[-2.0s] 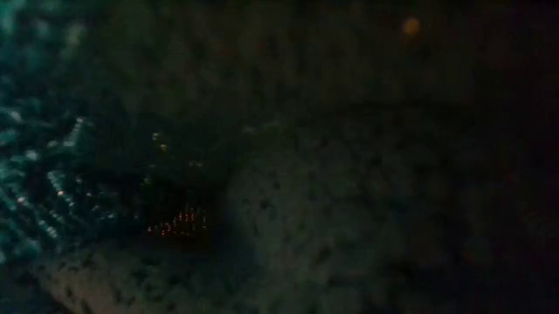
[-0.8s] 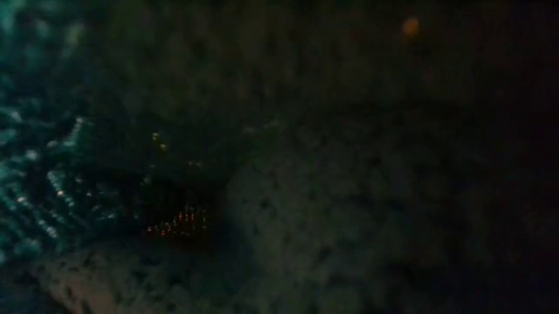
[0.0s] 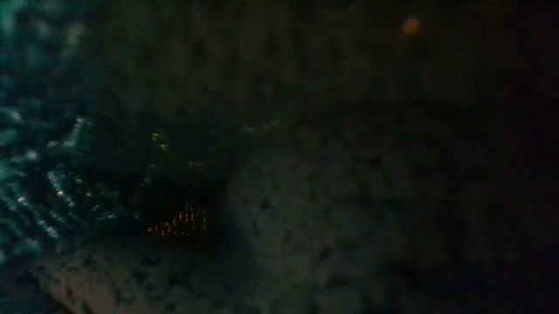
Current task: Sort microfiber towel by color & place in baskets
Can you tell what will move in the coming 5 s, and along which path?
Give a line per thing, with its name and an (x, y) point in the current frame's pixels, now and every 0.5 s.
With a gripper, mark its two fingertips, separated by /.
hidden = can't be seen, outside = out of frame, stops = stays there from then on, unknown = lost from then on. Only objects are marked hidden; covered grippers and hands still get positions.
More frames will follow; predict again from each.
teal microfiber towel: (274, 167) (274, 167) (274, 167) (288, 163) (341, 149) (345, 164) (326, 190) (310, 214) stops
yellow microfiber towel: hidden hidden hidden hidden (253, 52) (289, 88) (338, 137) (380, 179) (380, 179) (380, 180) (383, 176)
left gripper: outside outside outside outside outside outside outside (403, 43)/(309, 45) (462, 72)/(347, 69) (503, 87)/(394, 92) (496, 96)/(454, 98)

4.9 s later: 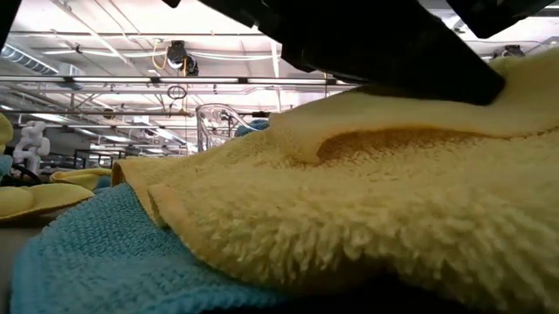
yellow microfiber towel: (383, 181) (384, 142) (350, 70) (308, 31) (296, 64) hidden hidden hidden hidden hidden hidden
left gripper: (496, 96)/(454, 98) outside outside outside (307, 15)/(300, 16) (309, 55)/(301, 55) (313, 122)/(304, 120) (312, 153)/(298, 149) (316, 118)/(295, 112) outside outside

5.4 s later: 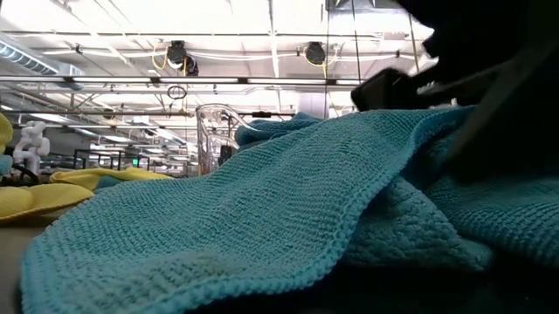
teal microfiber towel: (316, 202) (322, 189) (330, 70) (332, 73) (333, 94) (335, 112) (336, 129) (336, 131) (336, 128) (335, 138) (332, 157)
right gripper: (447, 176)/(351, 131) (425, 148)/(392, 127) (408, 40)/(395, 35) (378, 44)/(369, 42) (361, 70)/(353, 67) (349, 94)/(341, 90) (336, 117)/(329, 113) (333, 112)/(327, 108) (332, 99)/(327, 95) (333, 120)/(327, 115) (335, 164)/(328, 157)

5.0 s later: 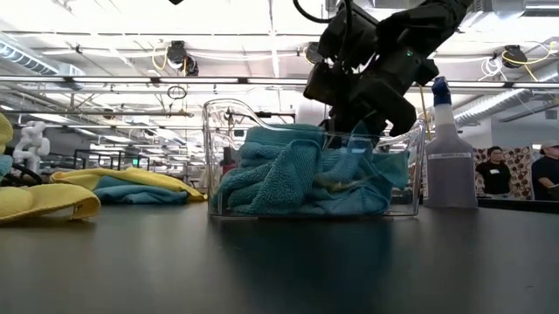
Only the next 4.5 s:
teal microfiber towel: (332, 157) (330, 140) stops
yellow microfiber towel: (4, 133) (4, 133) (4, 133) (4, 133) (4, 137) (13, 122) (27, 94) (64, 72) (136, 61) (208, 50)
right gripper: (335, 164)/(328, 157) (336, 117)/(330, 108) (321, 101)/(330, 96) (321, 98)/(330, 92) (331, 105)/(339, 96) (342, 97)/(350, 89) (353, 81)/(361, 75) (359, 71)/(369, 66) outside outside

